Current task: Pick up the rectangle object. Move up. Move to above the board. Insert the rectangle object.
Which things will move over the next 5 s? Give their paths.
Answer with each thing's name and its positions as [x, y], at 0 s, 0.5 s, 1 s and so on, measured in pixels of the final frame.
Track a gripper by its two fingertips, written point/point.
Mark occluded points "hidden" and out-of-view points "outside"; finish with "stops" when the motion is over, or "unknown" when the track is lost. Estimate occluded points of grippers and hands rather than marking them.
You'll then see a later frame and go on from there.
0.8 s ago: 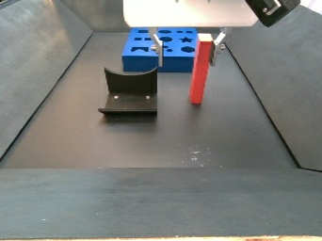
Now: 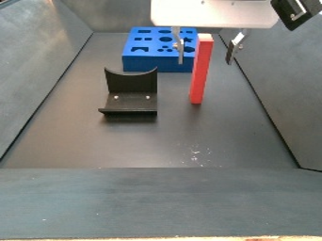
red rectangular peg: [201, 68] [202, 68] [203, 67] [203, 67] [204, 66] [205, 66] [206, 66] [206, 65] stops
robot gripper: [181, 63]/[228, 63] [183, 62]/[227, 63] [185, 62]/[227, 62] [187, 61]/[226, 61] [189, 60]/[225, 60] [191, 59]/[224, 60] [193, 59]/[223, 59] [195, 58]/[222, 58] [197, 57]/[221, 57] [199, 57]/[220, 57] [201, 56]/[219, 56]

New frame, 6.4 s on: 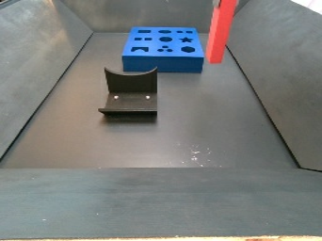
red rectangular peg: [222, 21] [229, 4] hidden hidden hidden hidden hidden hidden hidden hidden [147, 3]

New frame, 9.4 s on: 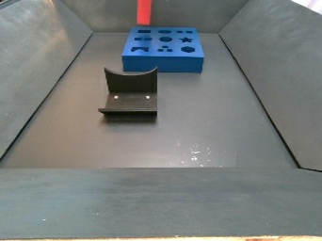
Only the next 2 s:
red rectangular peg: [144, 4] [144, 6] [144, 7] [144, 11] [145, 19]

